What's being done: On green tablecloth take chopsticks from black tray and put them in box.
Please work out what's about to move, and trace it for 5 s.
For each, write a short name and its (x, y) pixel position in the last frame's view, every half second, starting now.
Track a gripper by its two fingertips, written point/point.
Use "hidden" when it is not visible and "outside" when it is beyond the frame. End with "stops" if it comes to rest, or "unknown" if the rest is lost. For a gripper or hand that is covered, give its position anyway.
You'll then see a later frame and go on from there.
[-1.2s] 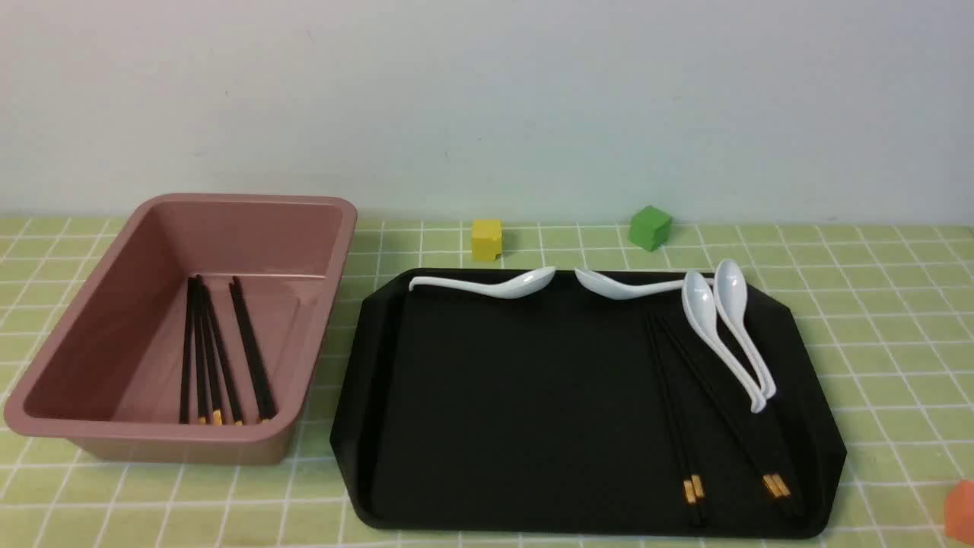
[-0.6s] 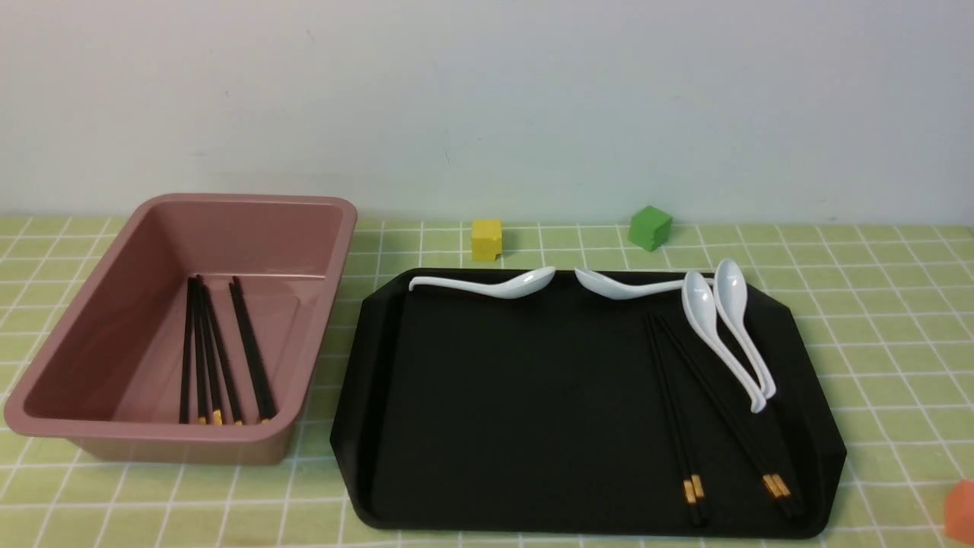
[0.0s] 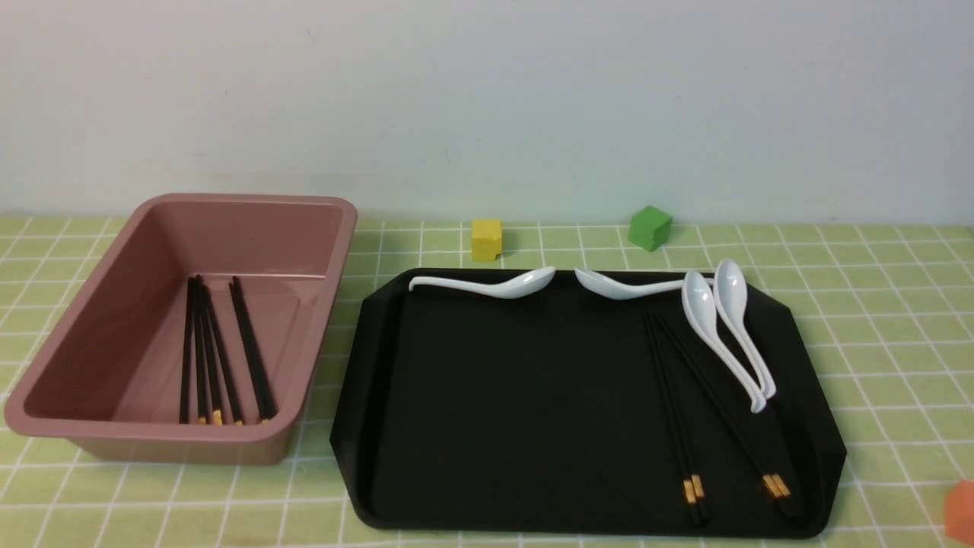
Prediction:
pair of black chopsticks with gold bands: (674, 422) (674, 422) (674, 422) (674, 422) (674, 422) (675, 422) (630, 353) (481, 236) (204, 263) (245, 358) (245, 358)
robot's right gripper: outside outside outside outside (761, 506)/(773, 507) (677, 448)/(719, 446) (687, 475)/(705, 474) (475, 271)/(493, 269) (226, 359)/(250, 354) (335, 212)/(366, 201) outside

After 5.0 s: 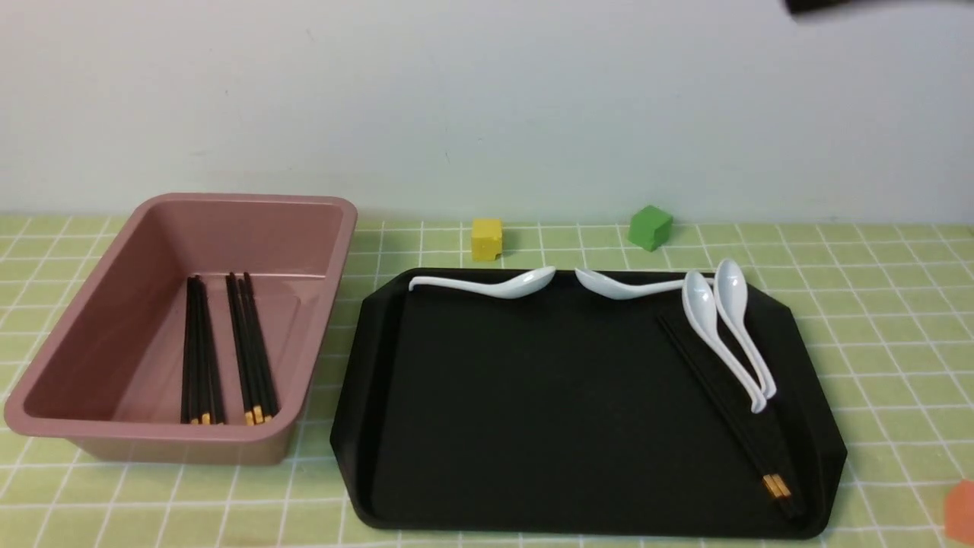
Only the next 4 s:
robot's right gripper: outside (838, 423)/(840, 422) (833, 412)/(836, 409) (836, 390)/(842, 385) outside outside stops

